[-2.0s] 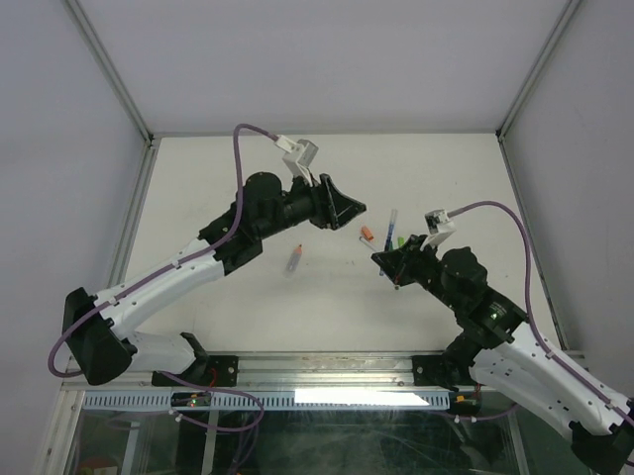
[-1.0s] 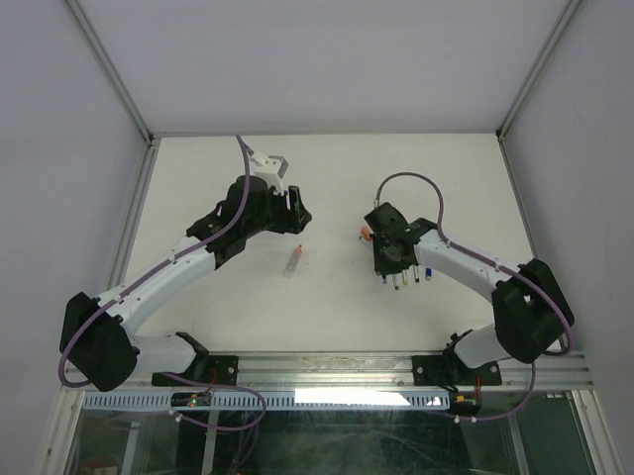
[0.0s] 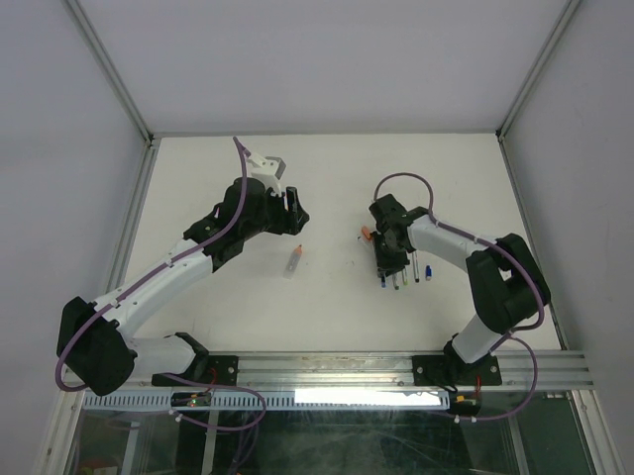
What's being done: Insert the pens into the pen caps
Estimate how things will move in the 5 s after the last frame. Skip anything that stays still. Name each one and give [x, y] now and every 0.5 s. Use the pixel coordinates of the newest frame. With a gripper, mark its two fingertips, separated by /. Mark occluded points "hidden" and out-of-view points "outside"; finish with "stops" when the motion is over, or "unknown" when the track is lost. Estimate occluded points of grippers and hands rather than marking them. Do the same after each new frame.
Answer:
thin white uncapped pen: [369, 248] [358, 257] [353, 260] stops
small blue pen cap: [428, 272] [428, 272] [428, 272] [428, 272] [428, 272] [428, 272] hidden hidden hidden [360, 293] [360, 293]
robot's left gripper: [287, 212]/[307, 215] [287, 212]/[307, 215] [286, 211]/[306, 215] [287, 213]/[306, 216] [289, 214]/[308, 218] [289, 214]/[308, 218] [280, 210]/[299, 212] [269, 208]/[288, 207] stops
robot's right gripper: [380, 274]/[385, 274] [379, 270]/[386, 269] [381, 252]/[389, 252] [415, 253]/[426, 256] [426, 268]/[437, 273] [429, 274]/[431, 274] [378, 259]/[379, 259] [356, 290]/[358, 289] [355, 297]/[363, 294] [355, 269]/[364, 264] [351, 264]/[355, 261]

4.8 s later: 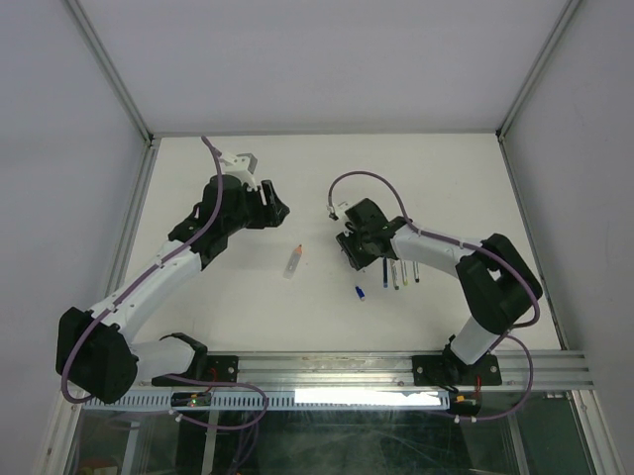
thin white uncapped pen: [353, 260] hidden hidden [324, 292] [290, 329] [255, 363] [252, 366] hidden hidden hidden hidden
robot's left gripper: [268, 209]/[287, 208] [269, 211]/[288, 211] [269, 211]/[288, 211] [279, 219]/[296, 219] [293, 238]/[306, 237] [284, 239]/[299, 237] [276, 238]/[292, 236] [233, 208]/[251, 203] [219, 199]/[239, 193] stops
robot's right gripper: [352, 264]/[359, 259] [352, 264]/[355, 262] [356, 266]/[356, 265] [350, 270]/[350, 270] [345, 278]/[345, 278] [337, 271]/[341, 267] [333, 281]/[340, 277] [272, 327]/[279, 320] [250, 364]/[257, 353] [249, 367]/[253, 358] [266, 353]/[266, 352]

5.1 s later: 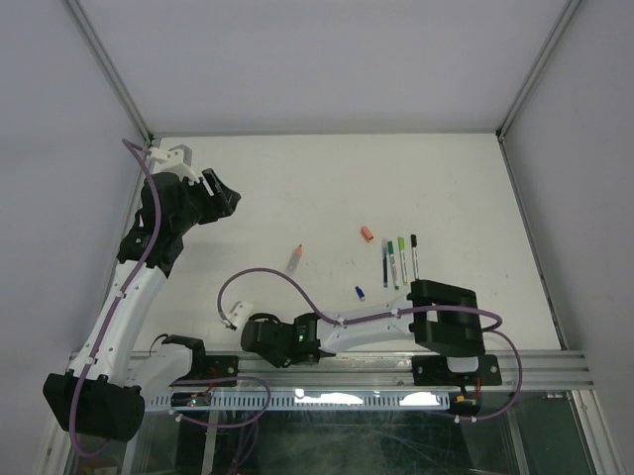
thin white uncapped pen: hidden hidden hidden [310, 312] [311, 314] [311, 316] hidden hidden hidden hidden [326, 303]
robot's left gripper: [217, 200]/[237, 194] [219, 206]/[238, 201] [223, 207]/[242, 202] [230, 211]/[251, 207] [259, 219]/[282, 222] [296, 270]/[315, 285] [303, 298]/[317, 318] [299, 308]/[307, 325] [300, 314]/[304, 323] [302, 314]/[304, 318] [318, 296]/[326, 307]
robot's right gripper: [268, 349]/[268, 349] [307, 311]/[307, 311] [309, 316]/[311, 313] [320, 319]/[326, 314] [333, 299]/[341, 293] [344, 288]/[354, 286] [369, 270]/[379, 271] [367, 273]/[377, 275] [365, 273]/[375, 275] [371, 271]/[381, 273] [386, 271]/[395, 275]

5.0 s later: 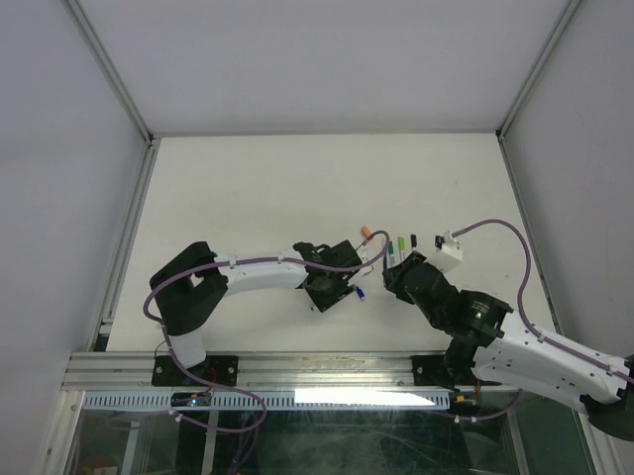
thin white uncapped pen: [326, 303] hidden [328, 297] [327, 294] [332, 292] [334, 289] [344, 280] [352, 269] [350, 247] [347, 226] [339, 219]
robot's left gripper: [318, 296]/[326, 307] [314, 301]/[320, 311] [316, 305]/[318, 307] [316, 301]/[318, 303] [322, 301]/[324, 303] [328, 298]/[331, 299] [328, 288]/[333, 292] [331, 233]/[340, 241] [329, 207]/[342, 221] [327, 222]/[337, 234] [330, 228]/[336, 235]
robot's right gripper: [386, 271]/[395, 275] [385, 273]/[395, 277] [385, 274]/[394, 279] [369, 286]/[378, 293] [343, 284]/[351, 291] [331, 287]/[335, 292] [334, 290]/[334, 290] [352, 270]/[352, 270] [341, 246]/[341, 246] [345, 220]/[345, 220] [334, 220]/[334, 220]

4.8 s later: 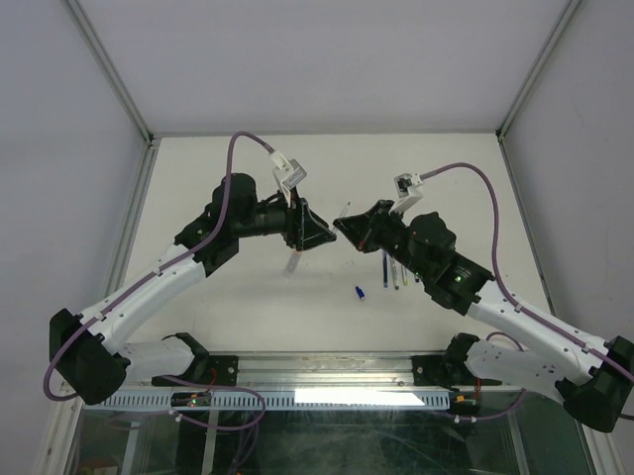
thin white uncapped pen: [340, 220] [338, 219] [336, 219] [333, 216] [336, 216] [359, 236] [386, 248] [409, 256] stops
robot's left gripper: [328, 225]/[336, 235] [335, 234]/[336, 235] [335, 235]/[336, 236] [333, 233]/[334, 234] [331, 228]/[333, 229] [315, 219]/[331, 222] [339, 273]/[360, 278] [346, 284]/[370, 292] [353, 290]/[359, 292] [337, 290]/[338, 291] [341, 275]/[342, 277]
robot's right gripper: [337, 221]/[337, 221] [334, 220]/[334, 220] [327, 223]/[329, 223] [325, 223]/[326, 223] [324, 218]/[325, 218] [355, 238]/[356, 238] [400, 249]/[400, 250] [404, 259]/[405, 259] stops

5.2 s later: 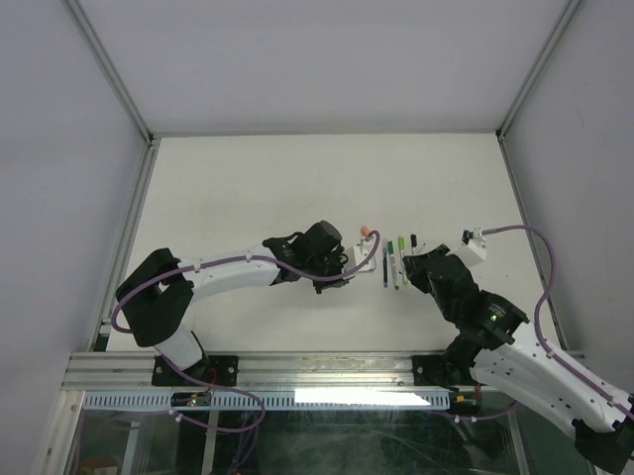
thin white uncapped pen: [413, 258] [413, 258] [411, 260] [408, 260] [405, 262] [404, 263] stops
robot's left gripper: [341, 283]/[341, 285] [330, 302]/[330, 306] [334, 296]/[332, 304] [337, 270]/[341, 285] [349, 294]/[363, 304] [335, 310]/[350, 318] [327, 312]/[343, 319] [327, 305]/[344, 312] [326, 296]/[340, 301] [329, 293]/[335, 295] [326, 291]/[334, 294]
robot's right gripper: [407, 259]/[408, 260] [407, 260]/[408, 261] [406, 261]/[407, 261] [402, 261]/[403, 262] [399, 260]/[400, 261] [398, 261]/[399, 261] [398, 264]/[399, 265] stops

